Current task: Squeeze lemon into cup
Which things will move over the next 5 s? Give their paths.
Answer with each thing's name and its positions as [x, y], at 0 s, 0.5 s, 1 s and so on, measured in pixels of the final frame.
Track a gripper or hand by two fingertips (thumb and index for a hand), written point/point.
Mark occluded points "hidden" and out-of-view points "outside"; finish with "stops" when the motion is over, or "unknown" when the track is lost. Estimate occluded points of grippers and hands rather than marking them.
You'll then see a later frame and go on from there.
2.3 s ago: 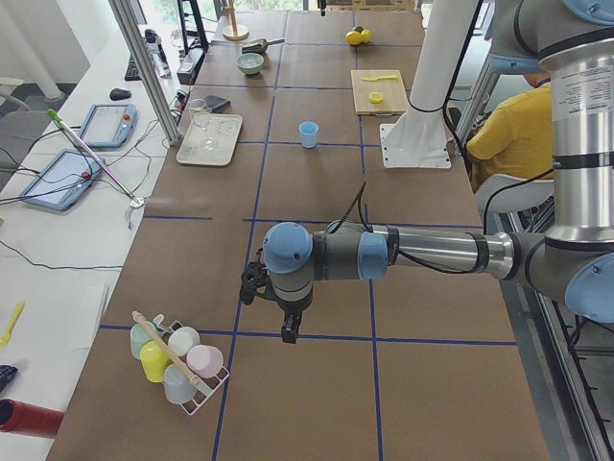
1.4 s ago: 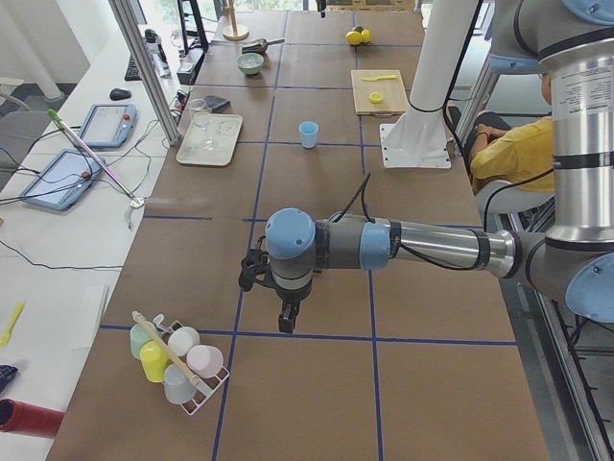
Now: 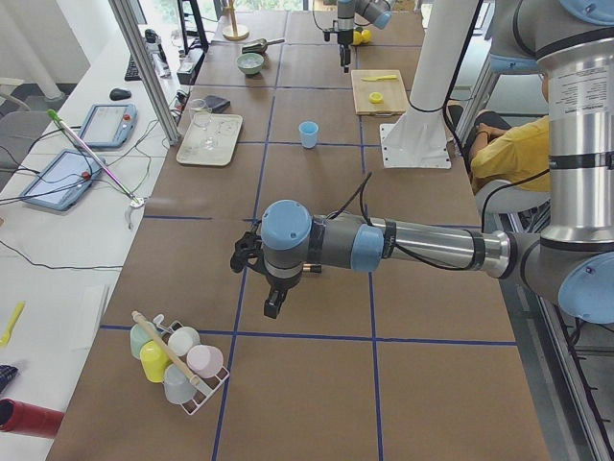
robot's left gripper: [275, 311]/[289, 278] [272, 304]/[288, 272] [273, 300]/[288, 269] stops
robot's right gripper: [346, 75]/[342, 69] [365, 89]/[363, 82] [378, 94]/[376, 85] [380, 100]/[378, 90] [380, 104]/[378, 93] [379, 105]/[377, 94] [379, 106]/[377, 95] [377, 106]/[376, 96] stops

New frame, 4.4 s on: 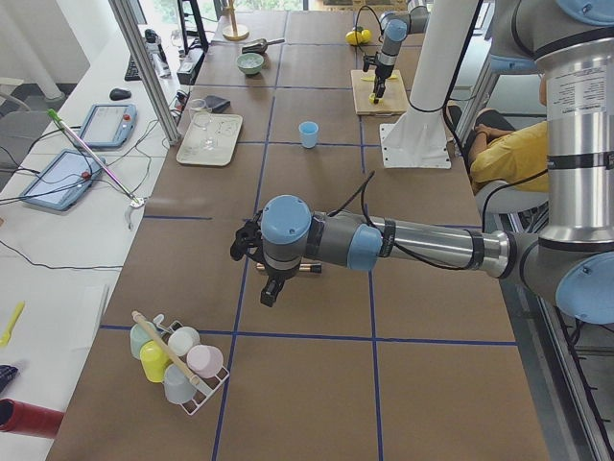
yellow lemon slice: [375, 96] [374, 96] [373, 96] [372, 95] [370, 92] [364, 91] [351, 95] [338, 98] [327, 104] [319, 111] [312, 118]
robot's right gripper: [376, 105]/[374, 98] [374, 105]/[373, 98] [371, 102]/[371, 96] [371, 100]/[371, 95] [371, 98]/[370, 92] [367, 95]/[367, 90] [358, 96]/[358, 91] [338, 102]/[340, 98] [322, 107]/[325, 103] [312, 117]/[316, 112] [309, 123]/[313, 118]

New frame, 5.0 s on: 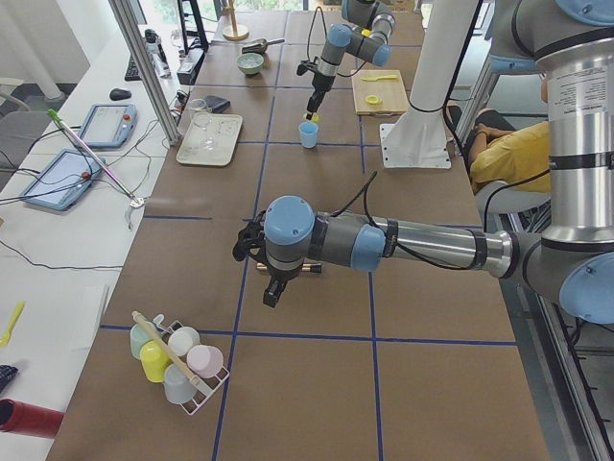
robot's left gripper: [274, 299]/[290, 267] [274, 298]/[290, 267] [275, 295]/[291, 264] [274, 296]/[289, 265] [272, 276]/[283, 247] [275, 269]/[284, 243] [272, 275]/[277, 252] [269, 281]/[273, 260] [271, 278]/[275, 260] [273, 275]/[276, 259] [274, 272]/[277, 262]
robot's right gripper: [309, 122]/[313, 117] [307, 127]/[311, 122] [306, 128]/[311, 122] [306, 127]/[312, 120] [311, 106]/[316, 98] [312, 86]/[314, 76] [312, 76]/[313, 66] stops

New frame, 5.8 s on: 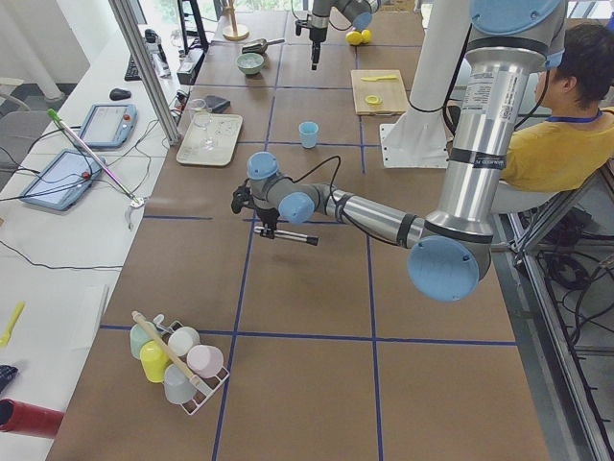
steel muddler with black tip: [286, 235] [291, 173] [295, 111] [297, 87] [297, 98] [298, 105] [301, 112] [302, 109] [303, 102] [305, 95] [296, 93]
person's hand: outside outside [484, 132]/[476, 130] [484, 132]/[476, 130] [484, 132]/[476, 130] [484, 132]/[476, 130] [484, 132]/[476, 130] [495, 123]/[488, 118] [512, 109]/[506, 101] [529, 96]/[524, 85] [535, 91]/[531, 79]
robot's left gripper: [271, 238]/[273, 231] [279, 153]/[283, 147] [290, 90]/[295, 85] [284, 71]/[289, 67] [288, 89]/[292, 85] [289, 98]/[293, 94] [294, 107]/[297, 103] [296, 110]/[299, 106] [296, 111]/[300, 107] [297, 99]/[301, 96] [294, 71]/[298, 68]
robot's right gripper: [314, 72]/[314, 63] [313, 70]/[313, 61] [310, 63]/[311, 55] [308, 57]/[310, 49] stops

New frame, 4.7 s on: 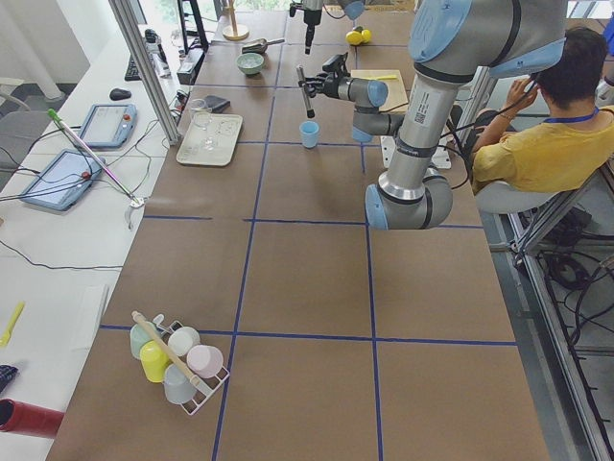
steel muddler with black tip: [305, 92] [291, 93] [276, 98] [258, 144] [265, 187] [284, 227] [286, 251] [283, 268] stops
person's hand: [535, 91]/[531, 79] [535, 91]/[531, 79] [532, 93]/[528, 81] [493, 122]/[487, 118] outside outside outside outside outside outside outside
robot's left gripper: [298, 86]/[303, 82] [287, 73]/[291, 70] [258, 96]/[262, 94] [242, 145]/[247, 144] [250, 204]/[254, 200] [273, 237]/[274, 232] [275, 260]/[276, 253] [268, 272]/[269, 265] stops

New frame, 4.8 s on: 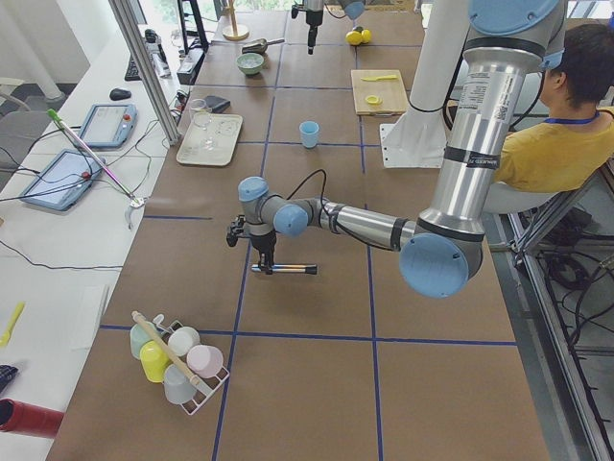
robot's left gripper: [270, 274]/[271, 267] [270, 275]/[272, 268] [268, 276]/[272, 259] [251, 265]/[260, 242] [241, 281]/[253, 254] [247, 319]/[261, 286] [259, 329]/[268, 295] [264, 323]/[271, 288] [266, 321]/[273, 287] [270, 318]/[277, 283] [266, 314]/[274, 281]
robot's right gripper: [311, 57]/[313, 49] [311, 57]/[314, 49] [311, 56]/[313, 48] [307, 45]/[309, 38] [303, 28]/[303, 21] [308, 13]/[307, 6] stops

